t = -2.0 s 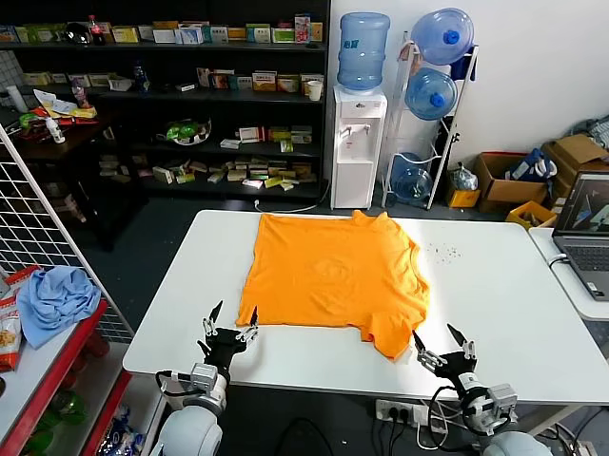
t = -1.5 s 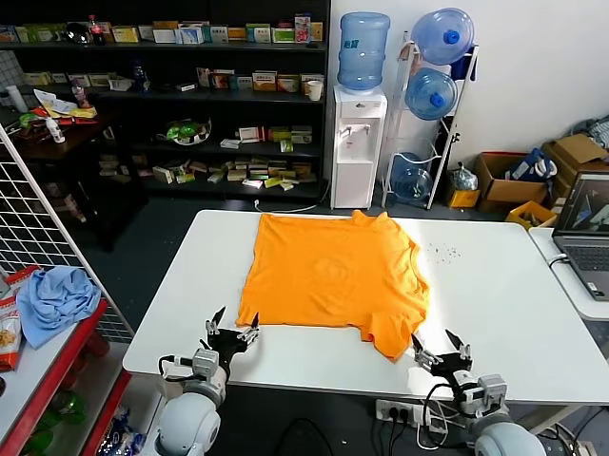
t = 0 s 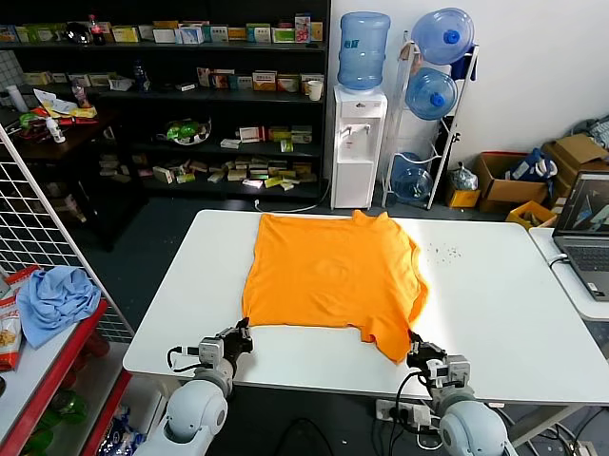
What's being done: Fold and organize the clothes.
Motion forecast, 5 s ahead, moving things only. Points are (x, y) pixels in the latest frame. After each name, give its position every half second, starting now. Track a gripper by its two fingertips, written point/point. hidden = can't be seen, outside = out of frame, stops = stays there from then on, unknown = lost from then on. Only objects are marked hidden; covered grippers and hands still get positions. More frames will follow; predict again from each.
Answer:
orange T-shirt: (339, 277) (348, 288) (360, 301) (356, 288) (353, 278) (355, 277) (355, 277) (355, 277) (357, 279) (356, 291) (354, 309)
robot's left gripper: (245, 318)/(248, 318) (244, 321)/(246, 321) (247, 326)/(249, 326) (254, 305)/(256, 305) (257, 285)/(259, 285) (251, 288)/(266, 288) (248, 309)/(281, 309) (250, 314)/(279, 314) (260, 316)/(270, 316) (261, 322)/(263, 322) (252, 337)/(255, 337)
robot's right gripper: (414, 334)/(412, 334) (436, 345)/(433, 345) (451, 352)/(447, 352) (452, 319)/(449, 319) (443, 293)/(441, 294) (444, 296)/(425, 301) (466, 311)/(432, 319) (463, 320)/(439, 325) (457, 329)/(452, 330) (459, 337)/(456, 337) (456, 369)/(452, 370)

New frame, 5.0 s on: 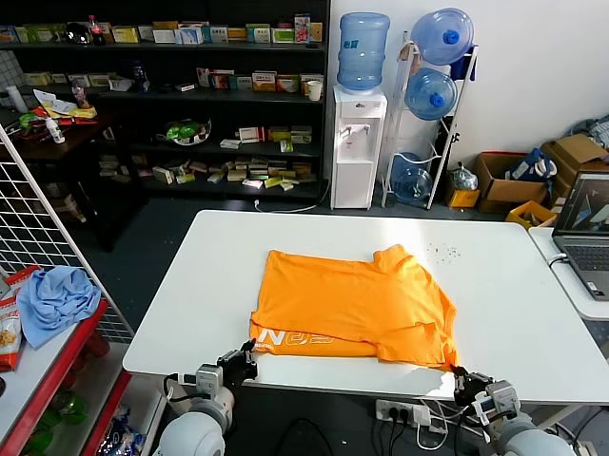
orange T-shirt: (354, 309) (353, 321) (353, 321) (353, 321) (353, 321) (353, 321) (352, 320) (351, 319) (350, 321) (349, 328) (349, 336)
robot's left gripper: (252, 337)/(255, 337) (247, 354)/(250, 354) (232, 333)/(256, 336) (237, 306)/(271, 311) (258, 276)/(289, 280) (262, 255)/(291, 258) (254, 258)/(282, 261) (264, 263)/(277, 264) (264, 267)/(266, 267) (252, 275)/(254, 275) (258, 302)/(260, 302)
robot's right gripper: (456, 369)/(452, 370) (461, 378)/(455, 380) (473, 357)/(444, 364) (473, 309)/(437, 315) (466, 276)/(434, 278) (446, 262)/(417, 263) (427, 268)/(403, 268) (413, 270)/(406, 269) (416, 265)/(413, 266) (430, 277)/(427, 277) (439, 316)/(437, 316)

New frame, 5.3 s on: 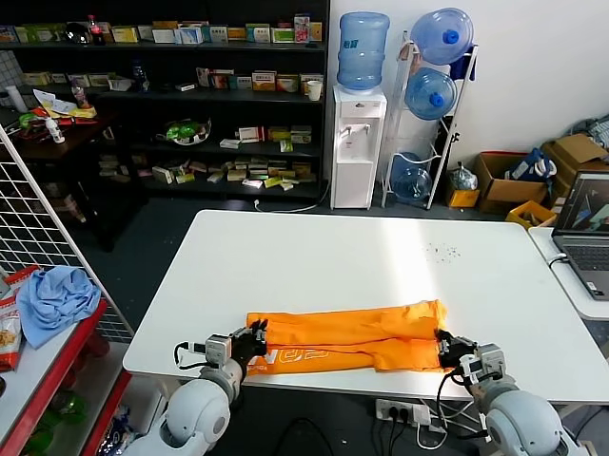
orange T-shirt: (348, 340) (348, 340) (348, 340) (347, 339) (328, 336) (275, 324) (280, 323) (297, 325) (305, 326) stops
robot's left gripper: (263, 320)/(268, 321) (244, 325)/(269, 328) (244, 338)/(275, 340) (255, 339)/(266, 339) (244, 329)/(246, 329) (184, 304)/(187, 304) (206, 298)/(209, 298) (281, 311)/(284, 312) (325, 311)/(328, 311) (325, 302)/(345, 302) (279, 310)/(312, 312)
robot's right gripper: (441, 332)/(435, 333) (451, 334)/(424, 340) (455, 337)/(419, 346) (456, 340)/(420, 350) (455, 339)/(419, 349) (457, 330)/(420, 339) (463, 321)/(424, 327) (466, 317)/(427, 322) (460, 315)/(422, 319) (458, 314)/(420, 318) (456, 318)/(419, 323)

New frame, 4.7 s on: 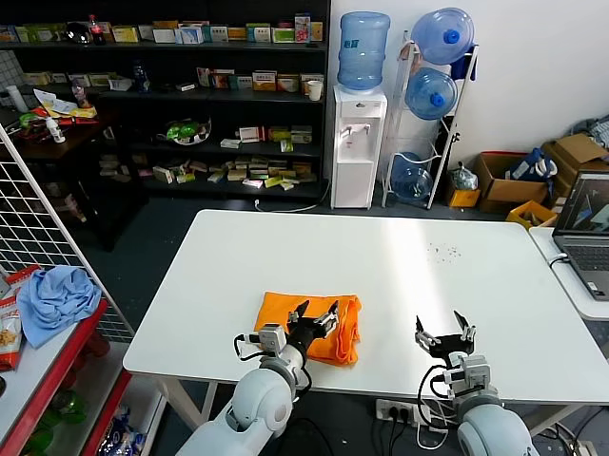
orange T-shirt: (308, 328) (308, 328) (308, 328) (308, 328) (296, 325) (275, 322) (231, 312) (151, 293) (114, 288) (131, 289) (162, 297)
robot's left gripper: (314, 302)/(341, 302) (259, 311)/(291, 314) (246, 312)/(276, 313) (253, 316)/(281, 316) (268, 320)/(278, 321) (263, 317)/(265, 317) (203, 304)/(206, 304) (118, 282)/(121, 282) (76, 258)/(79, 259) (110, 271)/(113, 272) (171, 279)/(174, 280)
robot's right gripper: (457, 314)/(419, 318) (457, 321)/(419, 327) (457, 323)/(419, 329) (457, 323)/(420, 329) (455, 322)/(418, 328) (452, 321)/(415, 328) (444, 318)/(408, 325) (435, 310)/(400, 318) (432, 306)/(396, 313) (434, 310)/(398, 316) (443, 312)/(407, 319)

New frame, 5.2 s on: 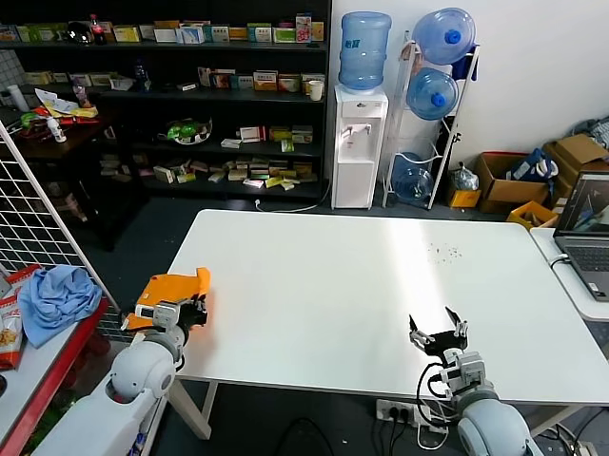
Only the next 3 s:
orange T-shirt: (171, 301) (221, 306) (271, 311) (293, 311) (298, 313) stops
robot's left gripper: (192, 289)/(195, 289) (250, 297)/(252, 297) (308, 307)/(311, 307) (330, 296)/(345, 294) (293, 280)/(326, 278) (231, 284)/(267, 290) (219, 290)/(256, 298)
robot's right gripper: (447, 311)/(411, 318) (459, 313)/(422, 320) (474, 316)/(436, 322) (475, 314)/(436, 319) (468, 308)/(430, 314) (461, 303)/(423, 309) (465, 303)/(426, 308)

